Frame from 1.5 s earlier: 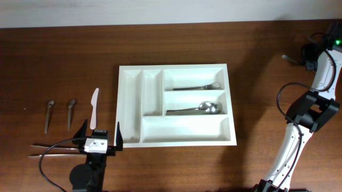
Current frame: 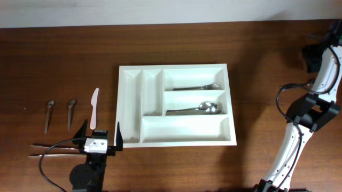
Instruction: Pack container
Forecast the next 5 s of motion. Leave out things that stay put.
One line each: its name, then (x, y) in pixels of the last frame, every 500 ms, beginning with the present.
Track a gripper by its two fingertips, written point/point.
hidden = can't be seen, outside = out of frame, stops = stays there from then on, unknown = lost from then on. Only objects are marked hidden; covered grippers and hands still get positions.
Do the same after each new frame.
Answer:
robot's right gripper: (306, 54)/(310, 69) (323, 45)/(333, 69) (310, 53)/(322, 76) (309, 72)/(321, 93) (306, 71)/(317, 91) (299, 75)/(309, 96) (299, 74)/(308, 95) (299, 74)/(308, 95) (298, 76)/(307, 96) (296, 80)/(306, 100) (297, 81)/(306, 99)

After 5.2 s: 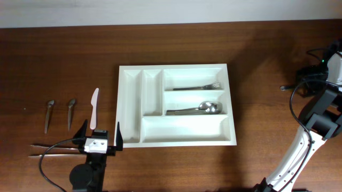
metal fork: (303, 84) (303, 84) (304, 83) (305, 69) (269, 57) (217, 53) (202, 58) (204, 63) (204, 75) (192, 83) (192, 83)
robot's right gripper: (299, 83)/(306, 96) (302, 87)/(304, 89) (302, 87)/(302, 88) (308, 67)/(308, 68) (260, 50)/(260, 50) (210, 54)/(210, 54) (199, 58)/(199, 58) (202, 68)/(202, 68) (203, 76)/(203, 77) (193, 68)/(202, 87) (203, 50)/(216, 69)

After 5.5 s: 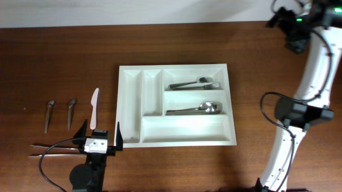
robot's left gripper: (87, 121)/(117, 123) (87, 121)/(117, 123) (87, 121)/(117, 123) (87, 121)/(117, 123) (87, 121)/(117, 123) (89, 118)/(119, 121) (84, 129)/(114, 128) (79, 132)/(108, 123) (63, 151)/(86, 127) (51, 165)/(63, 134) (49, 173)/(58, 143)
robot's right gripper: (270, 25)/(288, 43) (309, 42)/(332, 60) (302, 97)/(329, 107) (308, 99)/(335, 112) (310, 98)/(336, 113) stops

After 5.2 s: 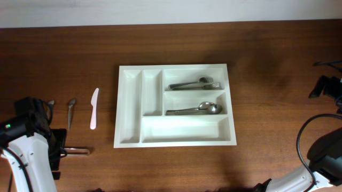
robot's left gripper: (54, 178)/(59, 148) (56, 174)/(58, 145) (58, 174)/(60, 147) (57, 173)/(59, 147) (54, 154)/(62, 128) (60, 160)/(69, 134) (58, 167)/(67, 142) (62, 165)/(70, 140) (62, 165)/(69, 140) (58, 169)/(63, 144) (57, 168)/(61, 142)

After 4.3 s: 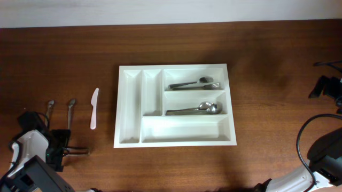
metal tongs: (60, 151) (60, 151) (60, 151) (60, 151) (60, 151) (58, 150) (45, 143) (32, 136) (80, 96) (124, 93) (164, 102)
robot's left gripper: (60, 168)/(65, 143) (57, 168)/(62, 143) (57, 167)/(61, 142) (62, 165)/(66, 140) (64, 168)/(68, 142) (65, 163)/(67, 148) (64, 157)/(64, 156) (54, 146)/(54, 144) (85, 94)/(88, 93) (143, 103)/(145, 104) (160, 106)/(162, 108)

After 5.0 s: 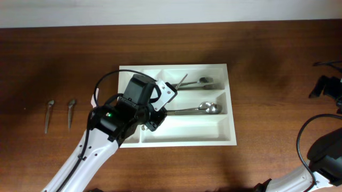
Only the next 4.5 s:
metal tongs: (164, 102) (171, 109) (178, 117) (184, 124) (185, 126) (185, 127) stops
robot's left gripper: (160, 106)/(162, 108) (173, 107)/(174, 110) (177, 116)/(179, 120) (178, 124)/(179, 129) (180, 124)/(180, 130) (180, 123)/(180, 131) (181, 113)/(181, 138) (188, 77)/(199, 103) (127, 66)/(153, 77) (78, 78)/(106, 77)

